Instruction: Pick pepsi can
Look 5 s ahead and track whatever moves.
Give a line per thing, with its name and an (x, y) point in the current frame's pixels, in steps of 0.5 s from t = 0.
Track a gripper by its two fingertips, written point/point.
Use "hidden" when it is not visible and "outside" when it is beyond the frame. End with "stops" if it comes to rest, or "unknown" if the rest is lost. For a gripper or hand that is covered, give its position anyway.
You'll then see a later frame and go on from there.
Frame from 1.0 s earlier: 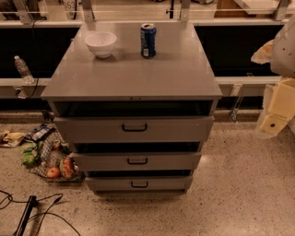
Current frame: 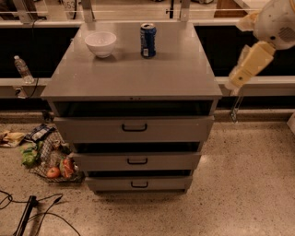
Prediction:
robot gripper: (229, 87)/(237, 26) (198, 57)/(217, 16) (183, 46)/(203, 23) (172, 43)/(195, 27) (162, 45)/(185, 29) (154, 46)/(175, 31) (148, 48)/(167, 31) (142, 50)/(159, 31) (139, 50)/(156, 31) (139, 43)/(150, 31) (139, 36)/(144, 31)

